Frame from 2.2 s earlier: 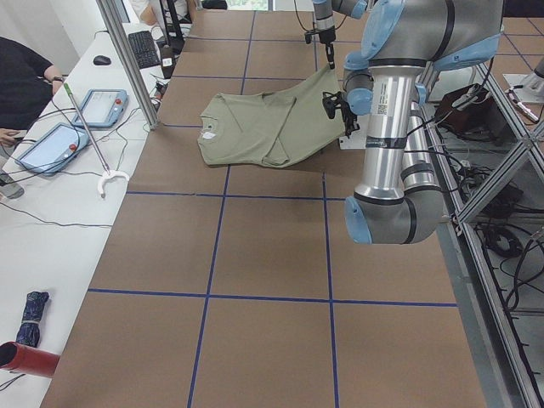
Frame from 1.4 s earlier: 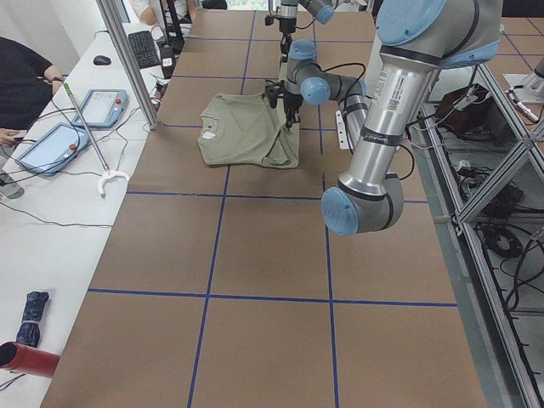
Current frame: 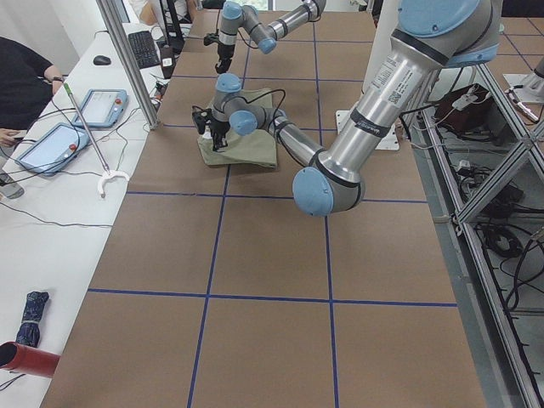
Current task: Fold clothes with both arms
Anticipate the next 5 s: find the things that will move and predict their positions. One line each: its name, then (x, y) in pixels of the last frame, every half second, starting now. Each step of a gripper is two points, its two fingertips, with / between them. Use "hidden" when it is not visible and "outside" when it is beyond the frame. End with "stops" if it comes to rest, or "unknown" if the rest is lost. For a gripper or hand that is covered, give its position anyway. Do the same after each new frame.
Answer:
robot's left gripper: (216, 149)/(215, 149) (211, 158)/(211, 158) (211, 157)/(210, 157) (210, 156)/(210, 156) (206, 159)/(206, 158) (206, 158)/(205, 157) (207, 160)/(204, 153) (210, 162)/(203, 146) (212, 154)/(204, 137) stops
robot's right gripper: (221, 81)/(221, 80) (216, 85)/(217, 85) (215, 85)/(215, 84) (215, 84)/(215, 84) (215, 86)/(216, 86) (216, 87)/(216, 86) (215, 88)/(218, 85) (224, 88)/(230, 81) (254, 89)/(259, 82) (264, 95)/(268, 88) (266, 95)/(267, 93)

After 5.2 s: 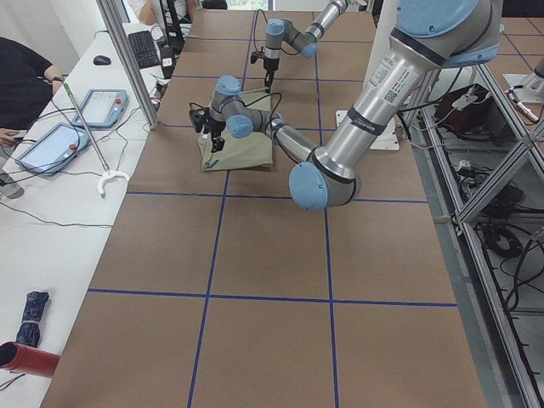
olive green shirt: (238, 131) (250, 122) (268, 113) (282, 107) (289, 106) (292, 106) (291, 107) (289, 107) (286, 108) (279, 112) (270, 118)
robot's left gripper: (213, 152)/(206, 135) (214, 151)/(207, 134) (218, 151)/(211, 134) (222, 150)/(215, 132) (231, 145)/(224, 128) (275, 138)/(267, 122) (289, 145)/(281, 131) (287, 146)/(281, 136) (280, 142)/(279, 140) (255, 148)/(254, 146) (223, 144)/(223, 143)
robot's right gripper: (267, 93)/(267, 93) (278, 90)/(278, 89) (313, 84)/(313, 84) (337, 86)/(337, 86) (340, 85)/(339, 82) (311, 76)/(312, 72) (298, 72)/(301, 68) (298, 72)/(300, 68) (297, 72)/(299, 68) (295, 72)/(297, 68) (292, 75)/(294, 71)

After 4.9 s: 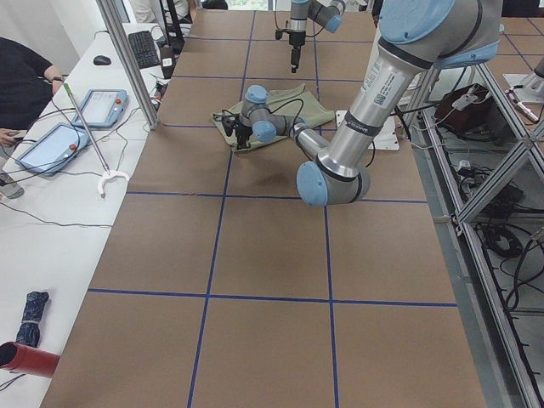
olive green shirt: (272, 117) (261, 119) (251, 121) stops
robot's left gripper: (229, 146)/(228, 145) (207, 136)/(207, 134) (199, 130)/(199, 128) (197, 132)/(197, 118) (203, 140)/(205, 123) (225, 135)/(226, 117) (240, 127)/(242, 110) (245, 129)/(246, 111) stops
robot's right gripper: (292, 75)/(294, 71) (291, 76)/(293, 72) (290, 76)/(293, 72) (288, 76)/(291, 72) (286, 81)/(288, 74) (289, 97)/(289, 86) (293, 106)/(291, 94) (297, 108)/(294, 96) (298, 107)/(294, 95) (297, 105)/(293, 93) (294, 100)/(290, 88)

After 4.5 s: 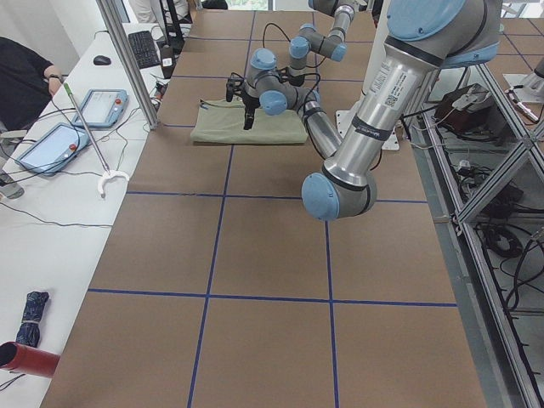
robot's right gripper: (297, 106)/(293, 93) (294, 101)/(291, 88) (291, 95)/(288, 82) (286, 103)/(283, 90) (288, 107)/(284, 94) (290, 107)/(286, 94) (289, 105)/(285, 92) (287, 102)/(284, 89) (283, 97)/(280, 84) (279, 93)/(277, 80) (271, 89)/(269, 76)

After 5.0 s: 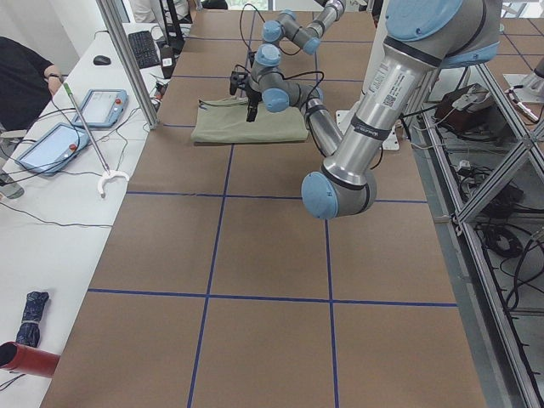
robot's left gripper: (248, 121)/(250, 103) (247, 121)/(249, 103) (248, 120)/(250, 102) (248, 120)/(250, 102) (247, 118)/(249, 100) (249, 118)/(250, 99) (272, 123)/(270, 105) (295, 132)/(289, 116) (309, 136)/(301, 120) (309, 142)/(301, 128) (307, 140)/(300, 128)
robot's right gripper: (270, 89)/(268, 76) (257, 98)/(254, 85) (252, 103)/(249, 91) (250, 100)/(247, 88) (247, 91)/(244, 79) (244, 84)/(241, 73) (251, 78)/(248, 69) (263, 76)/(262, 68) stops

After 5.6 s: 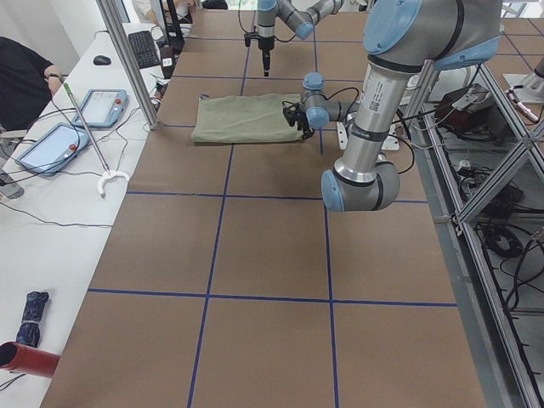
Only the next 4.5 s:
robot's right gripper: (266, 77)/(265, 69) (266, 77)/(265, 69) (267, 77)/(266, 69) (277, 87)/(280, 78) (286, 98)/(294, 89) (291, 102)/(300, 94) (296, 105)/(304, 96) (297, 106)/(305, 97) (300, 104)/(302, 102) (298, 102)/(299, 102)

